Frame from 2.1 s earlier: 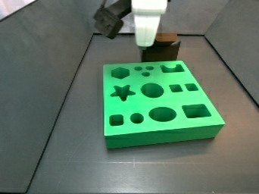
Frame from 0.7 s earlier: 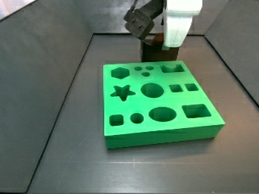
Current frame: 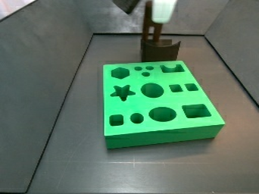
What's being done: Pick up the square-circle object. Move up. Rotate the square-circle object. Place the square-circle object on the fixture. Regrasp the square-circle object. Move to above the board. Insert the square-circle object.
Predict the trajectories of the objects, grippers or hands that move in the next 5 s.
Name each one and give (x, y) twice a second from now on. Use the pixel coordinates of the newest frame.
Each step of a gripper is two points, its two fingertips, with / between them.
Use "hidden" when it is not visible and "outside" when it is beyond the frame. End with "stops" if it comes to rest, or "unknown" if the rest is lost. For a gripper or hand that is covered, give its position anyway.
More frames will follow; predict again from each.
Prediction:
brown square-circle peg: (153, 21) (139, 5) (120, 1) (115, 2) (114, 4) (114, 4) (114, 5) (114, 5) (113, 6) (112, 18) (113, 33)
gripper: (155, 21)/(155, 12) outside outside outside outside outside outside outside outside (107, 6)/(120, 6) (104, 27)/(126, 27)

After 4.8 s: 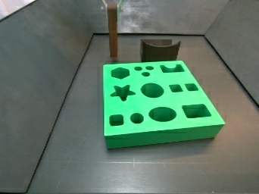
brown square-circle peg: (113, 30) (114, 36) stops
gripper: (108, 21)/(120, 21) (102, 22)/(129, 22) (99, 1)/(128, 1) (100, 3)/outside (102, 4)/outside (105, 5)/outside (110, 5)/outside (115, 5)/outside (120, 5)/outside (124, 4)/outside (127, 3)/(101, 0)

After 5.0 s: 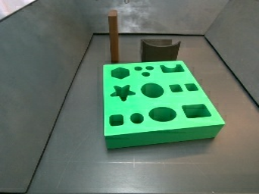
brown square-circle peg: (114, 36) (114, 36) (114, 36) (114, 33) (113, 19) (114, 7) (115, 4) (116, 1) (118, 2) (119, 2) (121, 3)
gripper: (127, 3)/(101, 0) (127, 2)/(99, 2) (127, 16)/(100, 15) (120, 28)/(109, 28) (121, 11)/(109, 11) outside outside outside outside outside outside

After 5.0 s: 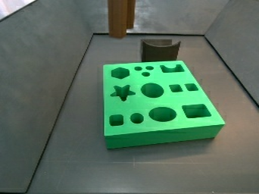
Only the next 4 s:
brown square-circle peg: (121, 3) (119, 14) (117, 33) (117, 53) (120, 63) (122, 73) (125, 80) (130, 83) (129, 85)
gripper: outside outside (128, 17)/(116, 11) (124, 54)/(120, 44) (126, 67)/(122, 56) (136, 74)/(131, 61) (128, 81)/(124, 68) (138, 82)/(133, 69) (135, 87)/(132, 74)

